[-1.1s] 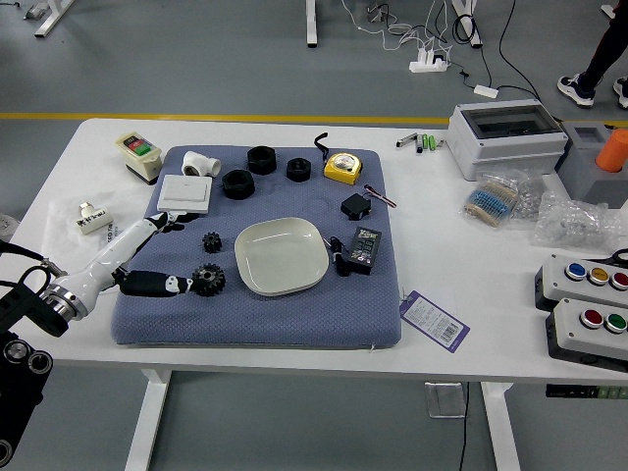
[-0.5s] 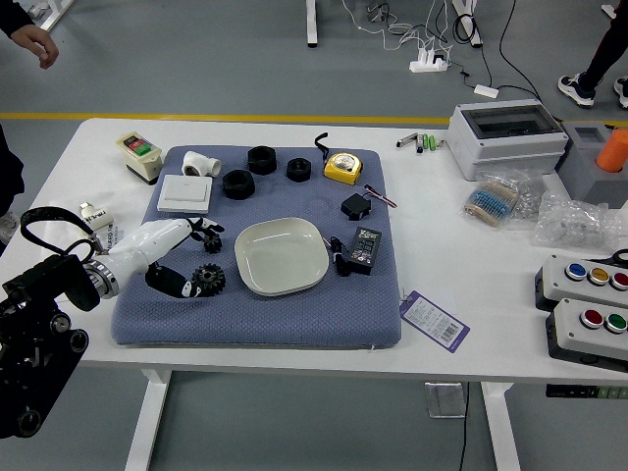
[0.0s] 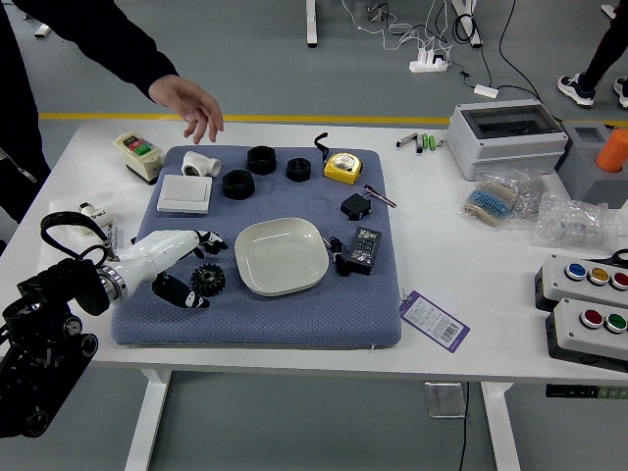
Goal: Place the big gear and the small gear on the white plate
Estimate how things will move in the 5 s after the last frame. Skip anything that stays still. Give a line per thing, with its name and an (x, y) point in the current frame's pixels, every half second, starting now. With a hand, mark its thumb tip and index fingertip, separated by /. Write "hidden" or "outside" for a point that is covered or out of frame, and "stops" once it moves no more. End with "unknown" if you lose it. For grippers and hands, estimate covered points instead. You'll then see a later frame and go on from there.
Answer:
big black gear: (208, 280) (207, 280) (207, 280) (211, 275) (240, 252) (273, 259) (279, 266) stops
white and black robot hand: (208, 304)/(228, 247) (208, 302)/(223, 253) (207, 300)/(219, 259) (213, 293)/(220, 258) (242, 272)/(251, 235) (276, 278)/(285, 237) (278, 273)/(283, 219) (244, 254)/(253, 201) (217, 255)/(232, 216) (213, 255)/(227, 223) (211, 255)/(222, 227)
human hand: (186, 135)/(197, 142) (213, 128)/(222, 131) (240, 121)/(247, 121) (262, 116)/(267, 112) outside outside outside outside outside outside outside

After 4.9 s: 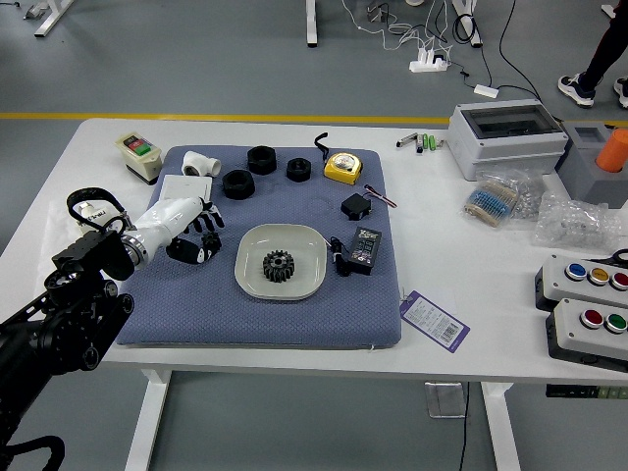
small black gear: (212, 242) (210, 244) (221, 231) (271, 232) (283, 242) (289, 246) stops
white and black robot hand: (211, 254)/(223, 226) (209, 256)/(220, 233) (218, 242)/(230, 220) (267, 244)/(280, 224) (277, 255)/(289, 223) (280, 259)/(290, 217) (267, 248)/(268, 202) (238, 237)/(225, 196) (249, 252)/(236, 218) (261, 262)/(245, 235) (263, 263)/(245, 240)

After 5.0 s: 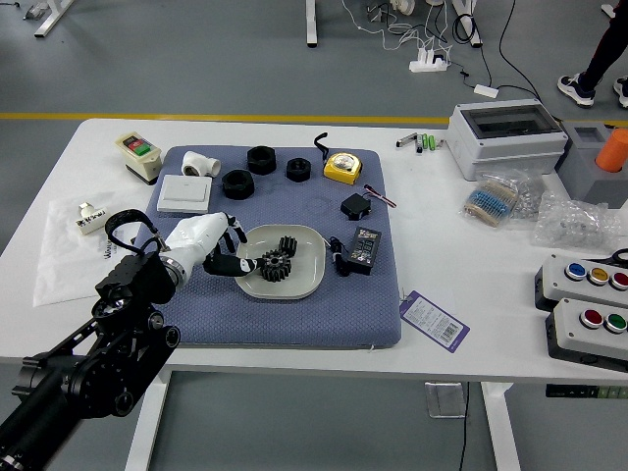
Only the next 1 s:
white and black robot hand: (263, 263)/(245, 240) (252, 258)/(250, 242) (245, 257)/(249, 244)

